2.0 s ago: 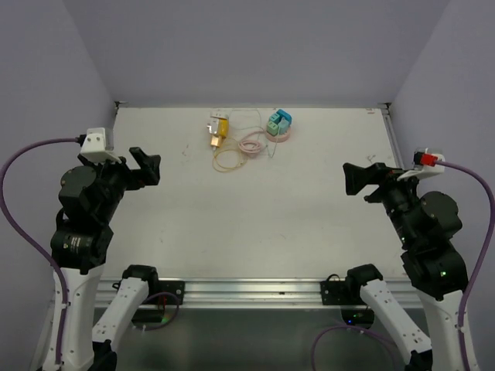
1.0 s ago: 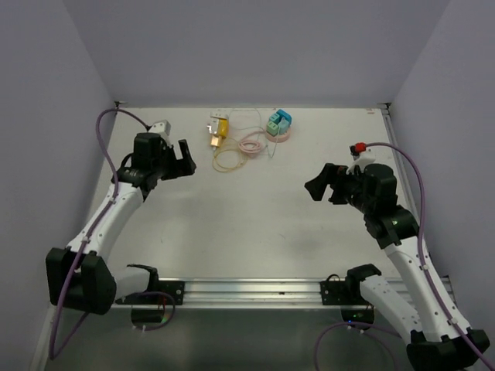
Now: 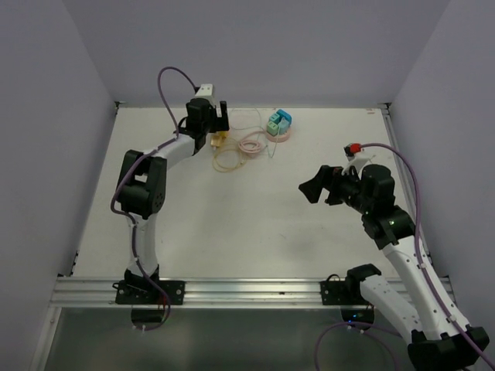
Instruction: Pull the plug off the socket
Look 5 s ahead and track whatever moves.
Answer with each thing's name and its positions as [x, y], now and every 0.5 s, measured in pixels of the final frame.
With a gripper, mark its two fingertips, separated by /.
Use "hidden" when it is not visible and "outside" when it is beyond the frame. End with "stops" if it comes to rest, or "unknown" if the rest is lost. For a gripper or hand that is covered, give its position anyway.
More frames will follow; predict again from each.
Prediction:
yellow cube socket: [223, 128] hidden hidden hidden hidden hidden [211, 145] [211, 145] [211, 145] [209, 148] [203, 165]
yellow charger plug: [217, 141] [220, 141] [222, 141] [219, 142] [213, 148] [206, 159] [206, 158] [206, 158] [206, 158] [204, 160] [196, 178]
coiled yellow cable: [229, 158] [229, 158] [229, 158] [229, 158] [228, 159] [227, 165] [227, 165] [227, 165] [227, 165] [227, 168] [222, 185]
thin pale blue cable: [252, 128] [252, 128] [252, 128] [252, 128] [251, 130] [250, 136] [248, 137] stops
robot's left gripper: [205, 120]/[227, 119] [212, 119]/[233, 122] [211, 122]/[231, 125] [208, 123]/[226, 125] [204, 132]/[220, 133] [197, 150]/[220, 150] [192, 138]/[216, 138] [195, 140]/[216, 139] [198, 141]/[217, 141] [200, 142]/[215, 143] [186, 157]/[202, 158]

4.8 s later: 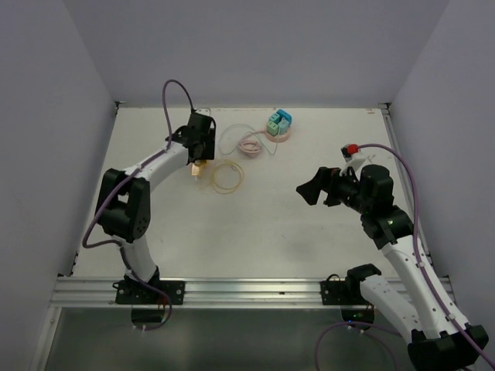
yellow cube socket: [202, 157] [206, 181] [228, 207] [235, 213] [236, 212] stops
pink plug: hidden [213, 175] [236, 202] [243, 207] stops
yellow charger plug: [197, 169] [195, 195] [213, 218] [217, 224] stops
coiled yellow cable: [224, 177] [218, 202] [238, 232] [243, 239] stops
robot's left gripper: [191, 153]/[207, 154] [194, 175]/[210, 180] [221, 203]/[233, 213] [223, 200]/[234, 211] stops
robot's right gripper: [298, 188]/[319, 185] [289, 192]/[309, 190] [264, 198]/[283, 199] [238, 197]/[258, 198] [231, 199]/[250, 198] [233, 198]/[253, 197] [245, 191]/[265, 190] [251, 191]/[272, 190] [237, 200]/[256, 196] [244, 193]/[263, 192] [242, 192]/[259, 193]

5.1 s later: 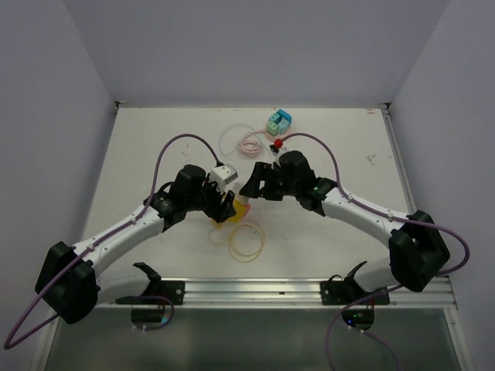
yellow cube socket: [237, 209] [237, 209] [236, 209] [238, 209] [245, 207] [235, 214] [234, 208] [234, 205] [235, 203] stops
white flat plug: [241, 193] [242, 195] [242, 195] [245, 195] [257, 189] [273, 181] [284, 191] [286, 193] stops
pink plug: [244, 208] [244, 208] [244, 206] [247, 206] [254, 203] [243, 207] [241, 200] [241, 196] stops
yellow charger plug: [218, 223] [218, 223] [217, 223] [220, 223] [231, 221] [221, 227] [220, 222] [221, 220] stops
robot's left gripper: [224, 201]/[235, 212] [225, 201]/[235, 212] [222, 200]/[233, 211] [223, 199]/[234, 211] [234, 199]/[245, 209] [223, 207]/[234, 217] [221, 201]/[233, 211] [221, 198]/[233, 209] stops
robot's right gripper: [241, 192]/[256, 193] [238, 190]/[247, 192] [242, 189]/[246, 190] [244, 188]/[247, 189] [259, 183]/[262, 184] [276, 169]/[280, 170] [285, 185]/[288, 186] [286, 183]/[298, 191] [267, 181]/[283, 186] [242, 187]/[257, 189] [243, 191]/[257, 193]

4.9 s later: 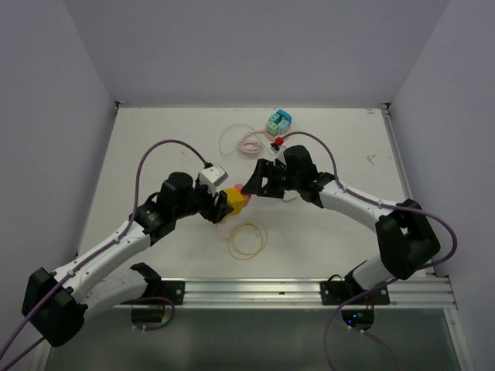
yellow cube socket: [233, 200] [230, 199] [230, 194] [230, 190] [233, 183] [235, 184] [236, 186] [236, 188] [238, 190] [236, 196] [235, 201]
pink plug: [243, 192] [242, 197] [242, 195] [243, 190] [248, 182] [251, 182] [252, 182] [253, 182] [253, 182] [255, 186] [268, 187]
white block plug: hidden hidden hidden hidden [220, 186] [222, 188] [223, 190] [223, 192] [224, 194] [221, 202] hidden
yellow charger plug: [223, 216] [221, 215] [222, 212] [223, 209] [229, 202] [233, 203] [234, 205] [235, 207] [236, 208] [237, 214] [236, 219]
coiled yellow cable: [245, 239] [245, 239] [246, 238] [247, 236] [251, 233] [253, 232] stops
robot's left gripper: [221, 196]/[233, 208] [218, 194]/[230, 206] [218, 190]/[230, 202] [218, 188]/[231, 200] [222, 181]/[235, 192] [225, 180]/[238, 190] [226, 184]/[238, 194] [225, 185]/[237, 196] [228, 185]/[239, 196] [225, 192]/[236, 203] [217, 198]/[229, 207]
robot's right gripper: [242, 191]/[257, 193] [246, 194]/[261, 197] [248, 193]/[263, 196] [251, 190]/[263, 196] [250, 179]/[258, 191] [251, 177]/[255, 187] [254, 178]/[256, 183] [254, 178]/[256, 182] [251, 179]/[253, 183] [252, 182]/[253, 185] [282, 173]/[283, 176]

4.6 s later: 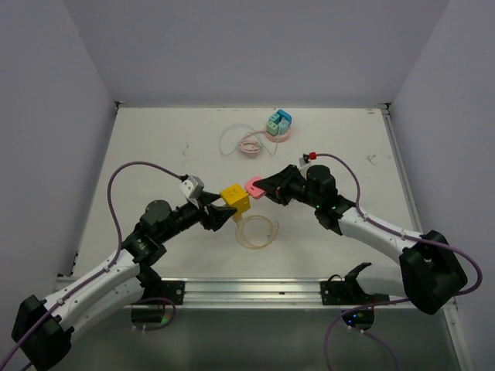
yellow cube socket: [235, 199] [234, 202] [234, 205] [233, 209] [236, 210] [244, 201] [249, 192] [250, 186] [251, 185] [251, 188] [252, 193]
pink plug: [256, 187] [273, 187] [290, 186] [307, 186] [308, 189] stops
white block plug: [220, 205] hidden hidden hidden hidden [230, 202] [233, 193] [233, 190] [234, 190] [234, 195] [244, 214]
yellow charger plug: [237, 216] [235, 220] [234, 223] [232, 226] [234, 227] [240, 218] [245, 209] [249, 203] [250, 202] [252, 204] [260, 205]
coiled yellow cable: [257, 232] [255, 233] [253, 235] [251, 236] [251, 237] [254, 236] [259, 232] [263, 230] [266, 229] [269, 229] [281, 226]
robot's left gripper: [224, 196]/[235, 207] [217, 199]/[230, 208] [219, 205]/[231, 213] [222, 207]/[234, 215] [225, 210]/[236, 219] [234, 197]/[244, 209] [238, 185]/[247, 199] [240, 181]/[249, 196] [243, 179]/[252, 193] [240, 184]/[250, 200] [234, 186]/[248, 207]
robot's right gripper: [255, 183]/[257, 186] [291, 175]/[293, 178] [309, 184]/[312, 187] [306, 180]/[311, 185] [310, 175]/[327, 185] [265, 184]/[281, 187] [252, 180]/[264, 188] [251, 179]/[261, 189] [251, 182]/[258, 189] [250, 187]/[258, 194] [253, 188]/[261, 195]

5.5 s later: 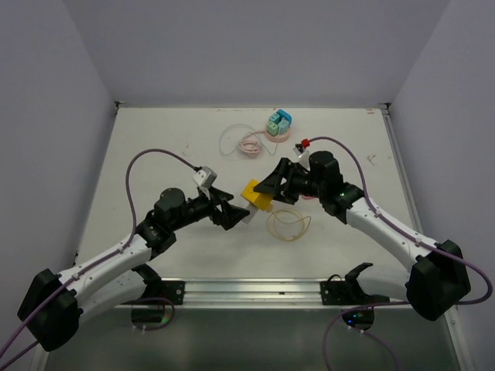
yellow cube socket: [255, 193] [259, 192] [259, 195] [258, 195] [278, 176] [282, 172] [282, 179] [279, 189] [275, 196] [271, 197] [271, 201]
white block plug: [248, 213] [251, 205] [251, 208] [249, 210] [245, 224] [241, 210] [250, 200] [253, 204] [253, 206] hidden hidden
yellow charger plug: [265, 204] [268, 203] [268, 205] [269, 204] [289, 187] [293, 183] [293, 189] [290, 197] [287, 203] [281, 204] [280, 207]
coiled yellow cable: [288, 224] [294, 223] [297, 222] [298, 221] [317, 214] [322, 211] [321, 211] [321, 212] [318, 213] [314, 213] [311, 213]
robot's left gripper: [234, 196]/[249, 211] [250, 207]/[257, 211] [251, 212]/[256, 215] [250, 214]/[256, 217] [247, 229]/[253, 231] [242, 220]/[248, 222] [255, 199]/[260, 199] [246, 199]/[262, 200] [237, 192]/[256, 196] [250, 203]/[269, 208] [258, 202]/[274, 206]
robot's right gripper: [255, 188]/[266, 194] [258, 187]/[270, 193] [258, 189]/[270, 195] [257, 188]/[270, 195] [276, 168]/[288, 176] [281, 165]/[294, 174] [284, 174]/[296, 181] [279, 183]/[291, 187] [276, 191]/[289, 194] [266, 192]/[280, 194] [261, 194]/[275, 197]

